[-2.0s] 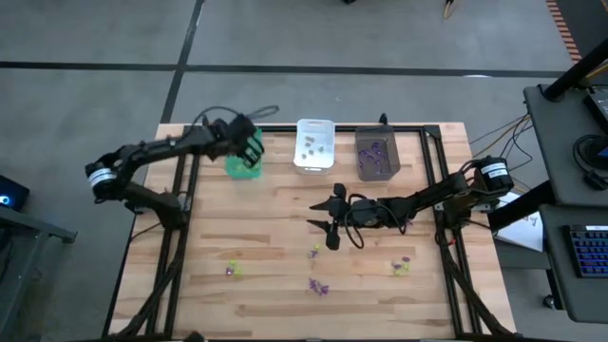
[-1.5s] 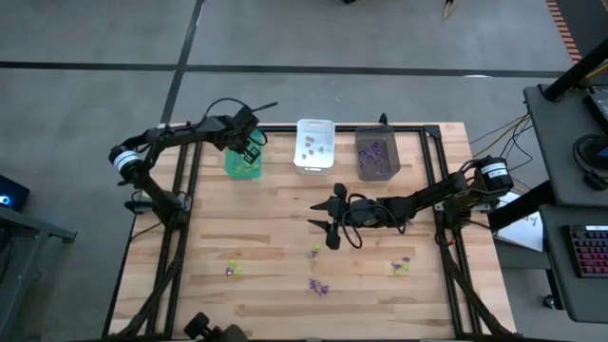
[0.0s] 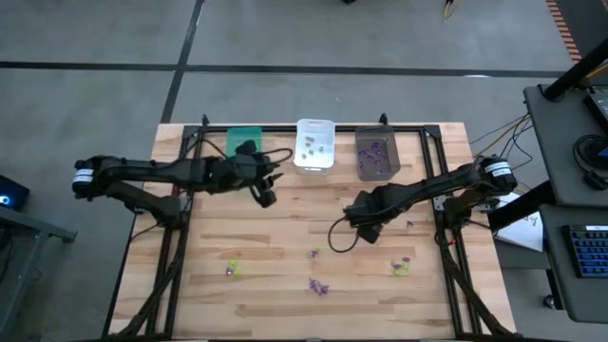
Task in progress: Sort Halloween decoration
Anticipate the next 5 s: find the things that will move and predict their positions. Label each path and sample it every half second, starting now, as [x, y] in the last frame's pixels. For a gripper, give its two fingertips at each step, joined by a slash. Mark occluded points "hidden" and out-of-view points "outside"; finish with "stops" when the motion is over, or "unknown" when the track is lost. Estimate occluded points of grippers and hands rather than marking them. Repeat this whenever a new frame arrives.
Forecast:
robot's left gripper: [279, 167]/[282, 173] [277, 165]/[280, 171] [280, 168]/[283, 174] [280, 168]/[283, 174] [280, 168]/[283, 174] [282, 167]/[285, 174] [287, 174]/[290, 180] [289, 180]/[291, 186] [286, 182]/[289, 188] [280, 185]/[283, 191] [272, 214]/[274, 220]
robot's right gripper: [375, 220]/[381, 211] [403, 218]/[412, 211] [406, 222]/[414, 217] [405, 226]/[411, 222] [406, 225]/[407, 225] [405, 224]/[405, 224] [371, 206]/[371, 206] [362, 152]/[362, 152] [377, 149]/[377, 149] [373, 151]/[376, 149] [370, 143]/[375, 139]

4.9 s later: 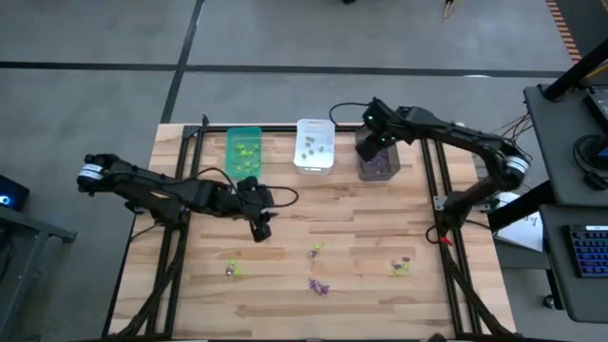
green decoration piece: [233, 263] [233, 263] hidden hidden hidden hidden hidden hidden hidden hidden [243, 152]
robot's left gripper: [276, 206]/[277, 213] [257, 236]/[259, 242] [225, 252]/[229, 257] [229, 253]/[233, 257] [227, 254]/[234, 262] [229, 254]/[234, 259] [232, 255]/[232, 255] [238, 248]/[238, 248] [255, 207]/[255, 207] [251, 150]/[251, 151] [253, 136]/[253, 136]
robot's right gripper: [371, 144]/[375, 140] [364, 166]/[366, 162] [353, 185]/[355, 181] [352, 185]/[353, 181] [352, 185]/[353, 181] [351, 185]/[353, 182] [351, 186]/[352, 182] [351, 186]/[352, 183] [355, 187]/[356, 184] stops

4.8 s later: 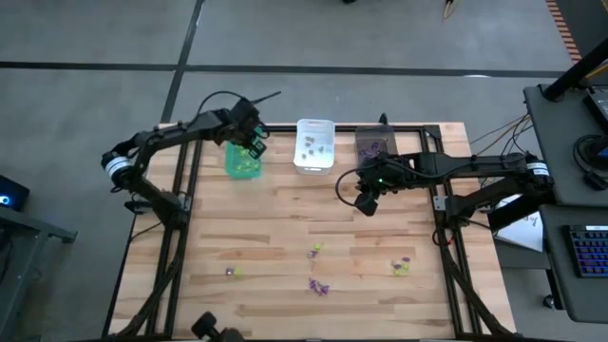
robot's left gripper: [251, 139]/[251, 139] [252, 138]/[254, 139] [254, 138]/[258, 142] [278, 160]/[281, 166] [292, 186]/[294, 193] [292, 186]/[294, 194] [292, 186]/[294, 194] [292, 186]/[294, 194] [292, 186]/[294, 194] [299, 184]/[300, 192] [306, 191]/[307, 198]
robot's right gripper: [356, 188]/[358, 185] [356, 188]/[358, 185] [354, 189]/[356, 186] [354, 210]/[356, 207] [374, 246]/[376, 243] [403, 249]/[405, 245] [409, 263]/[413, 257] [408, 262]/[412, 256] [408, 261]/[411, 258] [409, 259]/[409, 259] [388, 234]/[388, 234]

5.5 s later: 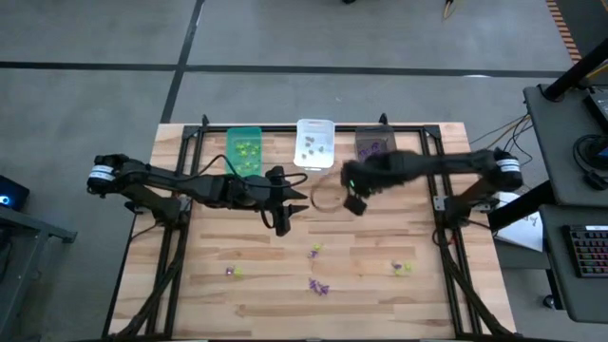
robot's left gripper: [306, 198]/[308, 205] [305, 200]/[306, 207] [304, 200]/[306, 207] [304, 200]/[306, 207] [304, 200]/[305, 207] [302, 207]/[303, 214] [302, 216]/[302, 224] [304, 237]/[304, 251] [310, 254]/[310, 267] [312, 249]/[312, 262] [311, 247]/[312, 260]
robot's right gripper: [357, 187]/[357, 187] [369, 154]/[369, 154] [377, 138]/[377, 138] [370, 138]/[370, 137] [369, 139]/[371, 133] [363, 147]/[365, 142] [350, 197]/[351, 192] [350, 237]/[350, 232] [344, 256]/[345, 251] stops

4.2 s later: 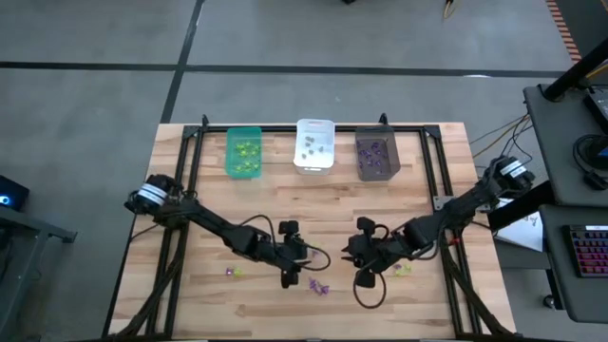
gray decoration piece: [311, 256] [311, 256] [311, 256] [311, 255] [310, 253] [310, 251] [312, 219] [308, 169] [308, 146] hidden hidden
robot's left gripper: [310, 248]/[310, 261] [311, 248]/[312, 261] [311, 248]/[311, 260] [311, 249]/[311, 258] [311, 252]/[311, 255] [310, 250]/[310, 252] [311, 221]/[311, 224] [303, 161]/[304, 164] [304, 141]/[305, 143] [310, 139]/[311, 141] [308, 144]/[309, 145]
robot's right gripper: [343, 258]/[343, 252] [342, 255]/[342, 250] [341, 255]/[342, 250] [342, 255]/[342, 249] [342, 255]/[342, 250] [342, 255]/[342, 250] [341, 252]/[341, 247] [337, 241]/[338, 236] [335, 232]/[336, 227] stops

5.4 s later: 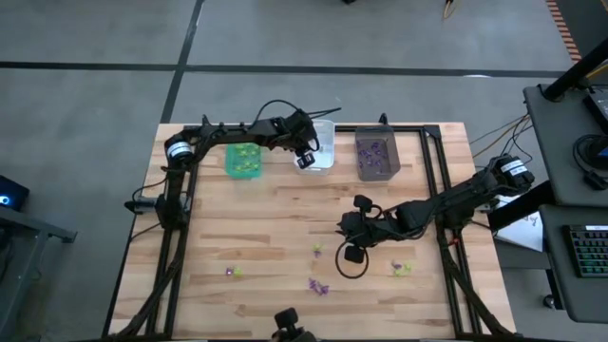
robot's left gripper: [307, 145]/[308, 147] [306, 144]/[309, 149] [316, 148]/[319, 154] [320, 182]/[320, 189] [310, 201]/[311, 208] stops
robot's right gripper: [337, 231]/[338, 226] [337, 231]/[338, 226] [338, 234]/[339, 228] [347, 250]/[348, 247] [371, 257]/[373, 254] [392, 260]/[394, 258] [397, 268]/[400, 266] [400, 269]/[401, 265] stops

